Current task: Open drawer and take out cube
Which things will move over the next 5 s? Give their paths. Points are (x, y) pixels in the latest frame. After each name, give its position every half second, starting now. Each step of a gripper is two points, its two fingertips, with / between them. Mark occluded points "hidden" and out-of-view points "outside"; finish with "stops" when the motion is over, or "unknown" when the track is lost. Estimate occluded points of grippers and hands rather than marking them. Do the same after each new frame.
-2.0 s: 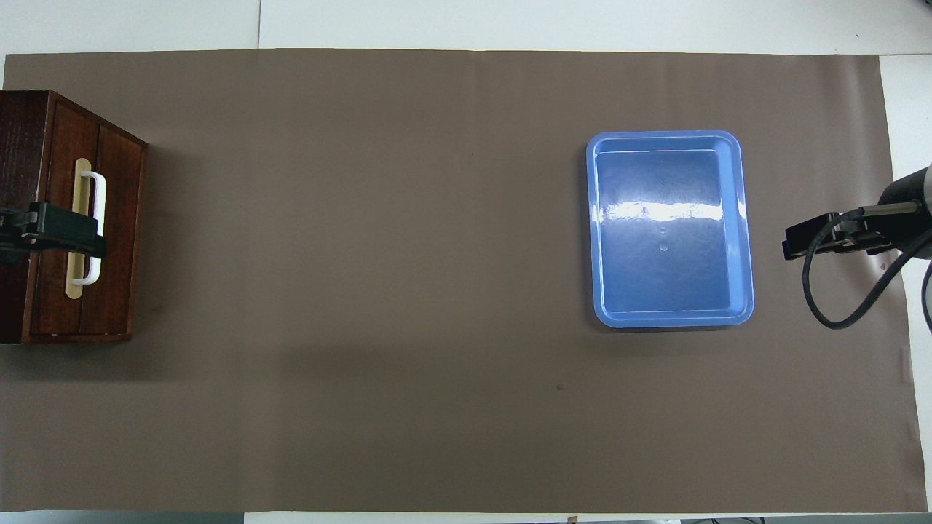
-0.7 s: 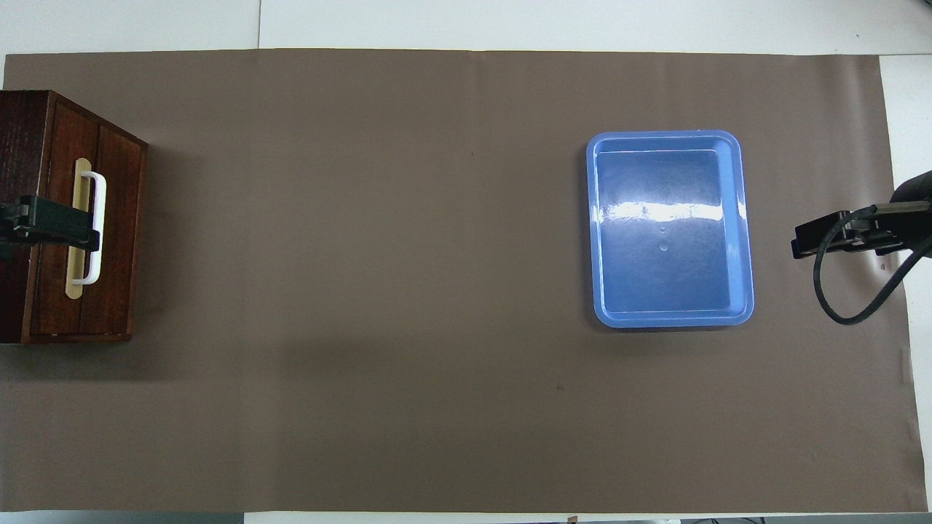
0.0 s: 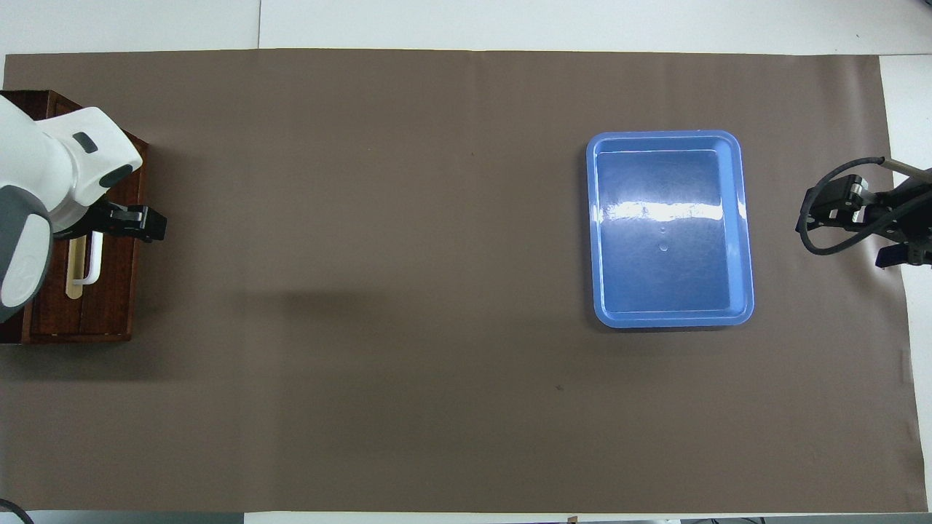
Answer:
wooden drawer with white handle: (73, 224) (73, 224) (73, 224) (73, 224) (73, 224) (81, 222) (102, 221) (121, 221) stops
yellow cube: hidden hidden hidden hidden hidden hidden (119, 218) (144, 220) hidden (144, 220) (144, 220)
robot's left gripper: (145, 233)/(65, 224) (158, 224)/(87, 213) (142, 223)/(72, 210) (152, 230)/(85, 217) (160, 228)/(93, 219) (188, 226)/(123, 215) (235, 227)/(174, 214) (272, 233)/(212, 220) (262, 222)/(199, 210) (229, 199)/(157, 199) (115, 158)/(59, 205)
robot's right gripper: (879, 256)/(804, 224) (839, 274)/(786, 214) (772, 268)/(743, 199) (692, 257)/(674, 189) (662, 254)/(651, 189) (615, 250)/(606, 186) (580, 257)/(566, 195) (569, 256)/(556, 194) (554, 255)/(544, 193) stops

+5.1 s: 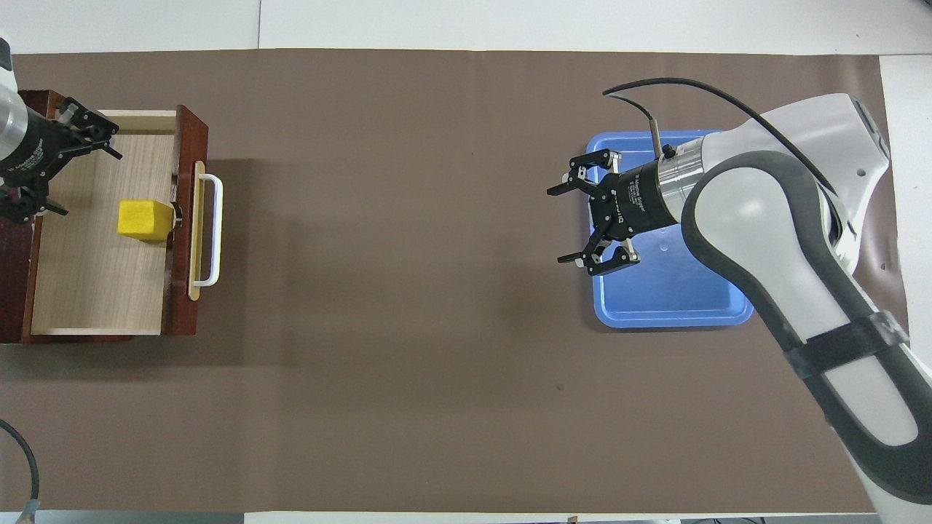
yellow cube: (144, 220) (144, 220) (144, 220) (144, 220) (145, 221) (144, 213) (157, 173) (280, 180) (370, 210) (426, 232) (442, 234)
robot's left gripper: (105, 152)/(60, 207) (108, 169)/(99, 229) (117, 190)/(112, 248) (123, 196)/(119, 254) (128, 210)/(126, 245) (123, 198)/(122, 233) (134, 153)/(133, 192) (258, 163)/(262, 201) (359, 197)/(365, 236) (406, 213)/(412, 251) (426, 218)/(432, 255)
robot's right gripper: (561, 256)/(551, 195) (561, 261)/(550, 200) (559, 267)/(547, 206) (560, 263)/(549, 202) (568, 257)/(559, 196) (554, 243)/(550, 180) (538, 244)/(533, 180) (529, 247)/(523, 183) (518, 272)/(505, 209) (520, 276)/(506, 214) (513, 281)/(500, 220)

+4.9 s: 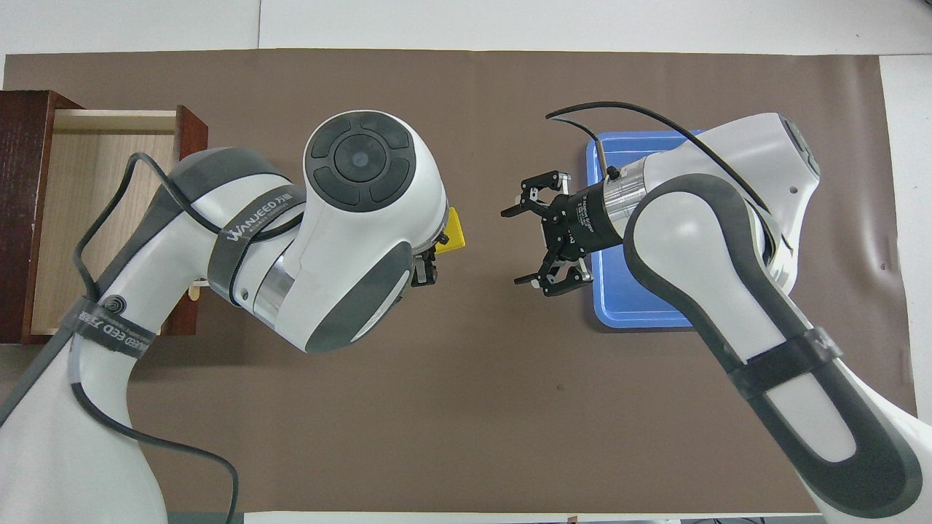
robot's right gripper: (516, 279)/(503, 218) (509, 288)/(496, 227) (501, 298)/(487, 238) (502, 295)/(481, 237) (505, 285)/(486, 227) (494, 265)/(476, 207) (483, 264)/(466, 206) (468, 272)/(450, 214) (468, 271)/(451, 215) (467, 270)/(452, 217) (463, 257)/(453, 223)

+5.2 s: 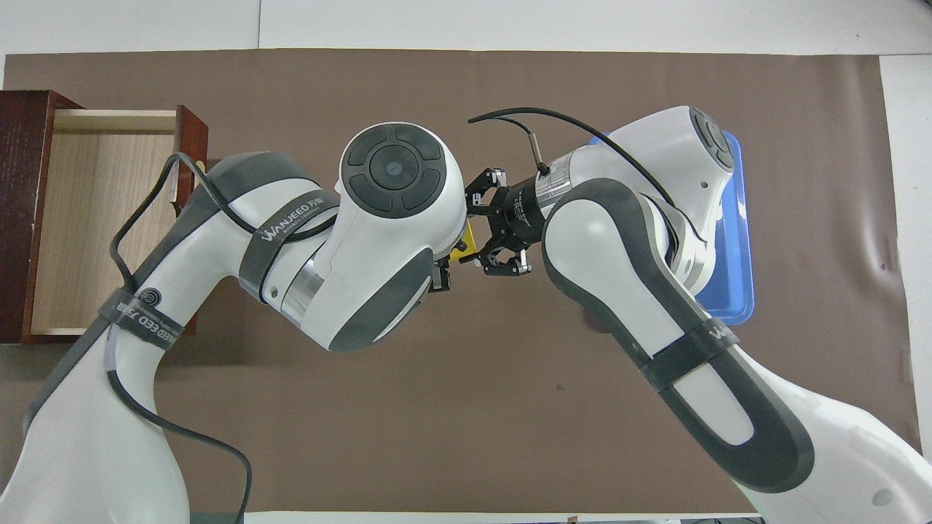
wooden drawer with white handle: (121, 221) (121, 221) (121, 221) (121, 221) (121, 221) (121, 221) (121, 221) (121, 221) (111, 220) (89, 220) (79, 222)
yellow cube: (453, 240) (466, 230) (523, 207) (586, 185) (654, 193) (674, 239) (691, 251) (696, 265) (698, 266) (700, 262) (708, 249)
robot's left gripper: (434, 222)/(439, 259) (422, 202)/(431, 263) (368, 184)/(382, 246) (300, 170)/(311, 231) (232, 173)/(239, 231) (201, 185)/(204, 241) (197, 183)/(201, 240) (189, 181)/(190, 238) (168, 180)/(162, 238) (110, 179)/(102, 237) (76, 180)/(64, 238)
robot's right gripper: (463, 257)/(453, 223) (474, 249)/(465, 214) (503, 229)/(496, 194) (589, 205)/(585, 171) (660, 219)/(659, 187) (672, 258)/(668, 227) (689, 268)/(685, 238) (694, 280)/(690, 251) (694, 282)/(691, 253) (697, 277)/(694, 248) (720, 266)/(713, 221)

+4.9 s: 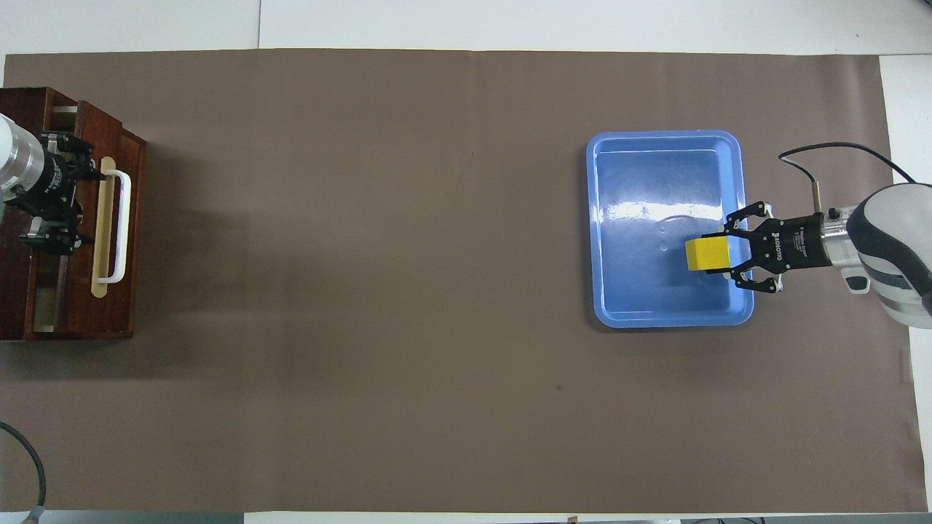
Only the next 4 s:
robot's left gripper: (86, 179)/(75, 238) (71, 183)/(58, 241) (71, 183)/(58, 242) (51, 177)/(34, 239) (60, 187)/(20, 254) (112, 243)/(38, 280) (124, 259)/(44, 277) (134, 264)/(54, 271) (125, 259)/(45, 267)
robot's right gripper: (717, 260)/(713, 226) (712, 282)/(704, 231) (716, 263)/(705, 207) (760, 258)/(733, 199) (801, 263)/(752, 213) (858, 288)/(787, 260) (906, 271)/(826, 267) (898, 266)/(819, 267) (897, 266)/(818, 267)

